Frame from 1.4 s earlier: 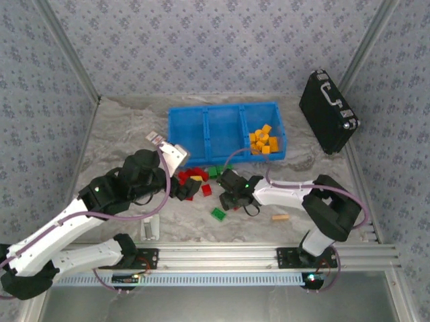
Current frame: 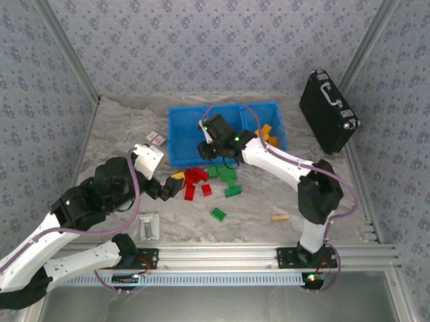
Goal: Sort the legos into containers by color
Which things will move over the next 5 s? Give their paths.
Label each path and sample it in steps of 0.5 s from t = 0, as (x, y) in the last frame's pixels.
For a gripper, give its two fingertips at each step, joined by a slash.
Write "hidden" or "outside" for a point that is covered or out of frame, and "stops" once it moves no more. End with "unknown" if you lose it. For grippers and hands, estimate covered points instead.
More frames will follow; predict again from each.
robot's left gripper: (158, 155)/(183, 174) (151, 157)/(177, 175) (158, 163)/(183, 178) (177, 187)/(196, 190) (192, 192)/(208, 192) (203, 189)/(217, 188) (201, 188)/(216, 187) (199, 185)/(216, 183) (198, 189)/(214, 187) (204, 190)/(212, 189) (202, 188)/(209, 187)
robot's right gripper: (202, 151)/(210, 148) (190, 138)/(200, 134) (198, 139)/(213, 132) (241, 134)/(260, 128) (261, 150)/(282, 147) (262, 151)/(282, 148) (259, 157)/(278, 153) stops

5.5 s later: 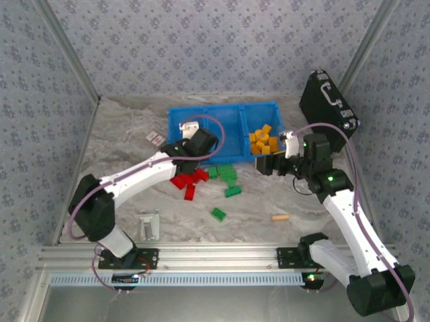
long red lego brick: (189, 193) (189, 193) (189, 193) (189, 193) hidden hidden hidden hidden hidden (199, 141) (199, 141)
robot's left gripper: (190, 148)/(197, 147) (185, 144)/(199, 143) (176, 158)/(194, 159) (176, 188)/(193, 190) (182, 196)/(198, 198) (189, 197)/(197, 198) (186, 194)/(193, 194) (186, 159)/(195, 159) (188, 142)/(201, 142) (173, 158)/(188, 158) (157, 180)/(182, 178)
robot's right gripper: (256, 160)/(273, 156) (255, 160)/(272, 157) (253, 161)/(270, 158) (249, 163)/(265, 158) (244, 163)/(261, 156) (245, 162)/(262, 156) (244, 162)/(261, 156) (244, 163)/(260, 157) (245, 164)/(262, 157) (246, 164)/(263, 157) (235, 167)/(251, 160)

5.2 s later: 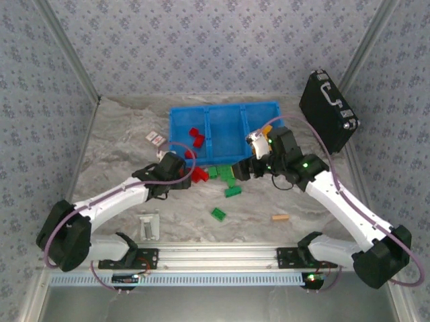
robot's left gripper: (160, 178)/(184, 177) (162, 179)/(185, 184) (170, 177)/(189, 184) (173, 177)/(188, 182) (174, 175)/(187, 180) (176, 146)/(191, 150) (176, 136)/(198, 142) (168, 156)/(191, 166) (166, 173)/(187, 183) (167, 173)/(188, 180) (173, 167)/(193, 174)
robot's right gripper: (233, 168)/(249, 160) (229, 166)/(246, 158) (224, 162)/(241, 154) (225, 161)/(241, 153) (226, 160)/(242, 152) (226, 159)/(242, 151) (230, 158)/(247, 151) (229, 159)/(246, 152) (225, 151)/(242, 143) (228, 148)/(245, 142) (230, 147)/(247, 141)

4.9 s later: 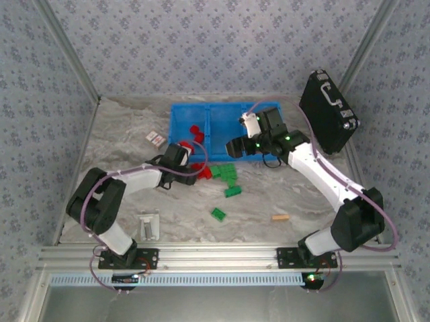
long green lego brick: (233, 191) (233, 191) (233, 191) (233, 191) (233, 191) hidden hidden hidden hidden hidden (220, 131)
robot's left gripper: (172, 168)/(192, 175) (175, 169)/(191, 174) (177, 170)/(190, 174) (180, 135)/(194, 139) (181, 128)/(200, 133) (165, 107)/(189, 114) (143, 120)/(171, 127) (137, 143)/(164, 151) (142, 166)/(166, 175) (145, 167)/(169, 176) (146, 168)/(169, 178)
robot's right gripper: (229, 148)/(247, 141) (230, 148)/(248, 142) (232, 147)/(249, 141) (229, 179)/(247, 172) (228, 185)/(249, 179) (225, 193)/(244, 186) (225, 193)/(240, 187) (226, 188)/(241, 182) (223, 138)/(238, 135) (214, 132)/(233, 129) (212, 181)/(229, 170)

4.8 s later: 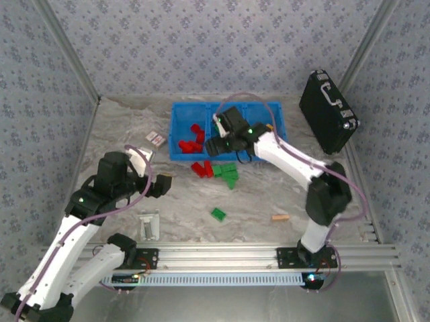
wide green lego brick: (218, 214) hidden hidden hidden (223, 146) (220, 146) stops
robot's right gripper: (211, 148)/(229, 141) (215, 216)/(230, 202) (214, 217)/(225, 207) (220, 195)/(225, 192) (218, 137)/(225, 134) (218, 140)/(233, 135) (221, 177)/(237, 172) (221, 182)/(239, 178) (225, 186)/(240, 183) (227, 184)/(236, 183) (229, 185)/(236, 183)

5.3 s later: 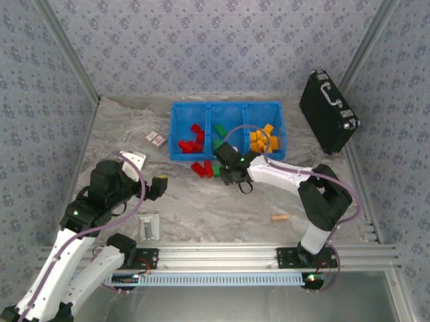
long green lego brick: hidden (230, 175) (230, 175) hidden hidden hidden hidden hidden hidden hidden (221, 125)
robot's right gripper: (229, 177)/(235, 175) (225, 135)/(241, 134) (219, 150)/(239, 146) (226, 180)/(245, 175) (224, 182)/(243, 177) (224, 181)/(242, 177) (226, 179)/(242, 176) (226, 177)/(239, 175) (220, 143)/(233, 142) (218, 133)/(234, 131) (219, 146)/(237, 142)

